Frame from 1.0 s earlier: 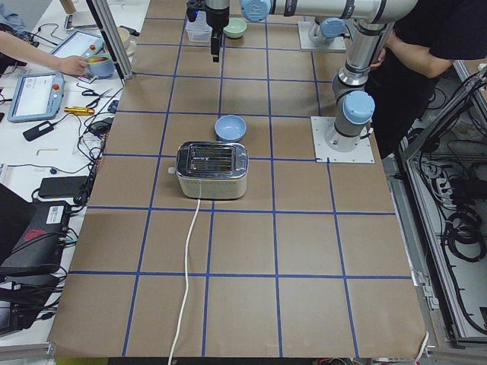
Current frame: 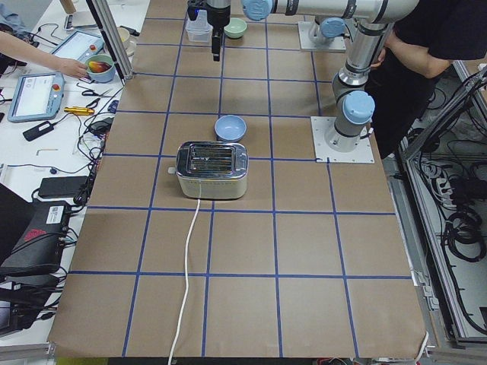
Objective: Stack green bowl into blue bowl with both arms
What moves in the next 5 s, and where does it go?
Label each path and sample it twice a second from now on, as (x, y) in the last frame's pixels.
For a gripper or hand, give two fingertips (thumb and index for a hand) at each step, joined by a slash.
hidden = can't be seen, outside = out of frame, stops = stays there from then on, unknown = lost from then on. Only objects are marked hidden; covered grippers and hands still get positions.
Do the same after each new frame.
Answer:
blue bowl: (231, 128) (231, 128) (231, 128) (231, 128) (231, 128) (231, 128) (231, 128) (230, 125) (226, 109) (222, 92) (220, 81)
left gripper: (216, 61)/(216, 57) (218, 61)/(218, 57) (220, 66)/(219, 62) (223, 74)/(221, 70) (226, 82)/(223, 78) (228, 95)/(225, 90) (230, 110)/(228, 105) (231, 121)/(229, 115) (227, 102)/(226, 98) (223, 84)/(222, 81) (220, 72)/(220, 70)
human hand on the left: (88, 67)/(88, 76) (48, 54)/(53, 60) outside outside outside outside outside outside outside (26, 47)/(33, 52) outside

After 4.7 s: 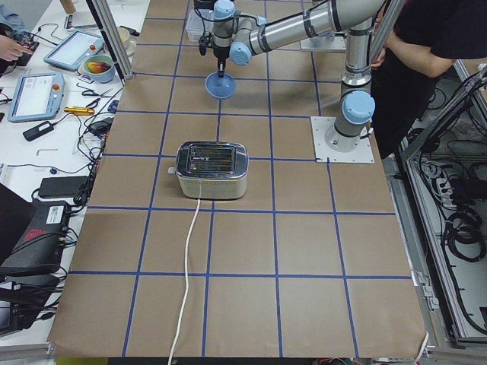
blue bowl: (221, 85) (220, 79) (220, 72) stops
left gripper: (221, 76)/(221, 74) (220, 70)/(220, 67) (220, 63)/(220, 61) (212, 69)/(211, 66) (201, 79)/(199, 75) (208, 72)/(206, 68) (214, 65)/(214, 61) (220, 59)/(220, 56) stops
right gripper: (230, 26)/(228, 23) (230, 26)/(228, 23) (230, 26)/(228, 23) outside outside outside outside (218, 54)/(218, 52) (218, 56)/(218, 53) (218, 58)/(218, 54) outside
human hand on the right: (377, 55)/(371, 66) (377, 55)/(371, 66) (377, 55)/(371, 66) (376, 55)/(370, 66) (375, 55)/(368, 66) (390, 80)/(385, 90) (406, 104)/(401, 115) (419, 125)/(416, 135) (422, 122)/(421, 132) (426, 119)/(427, 128) (400, 91)/(399, 101)

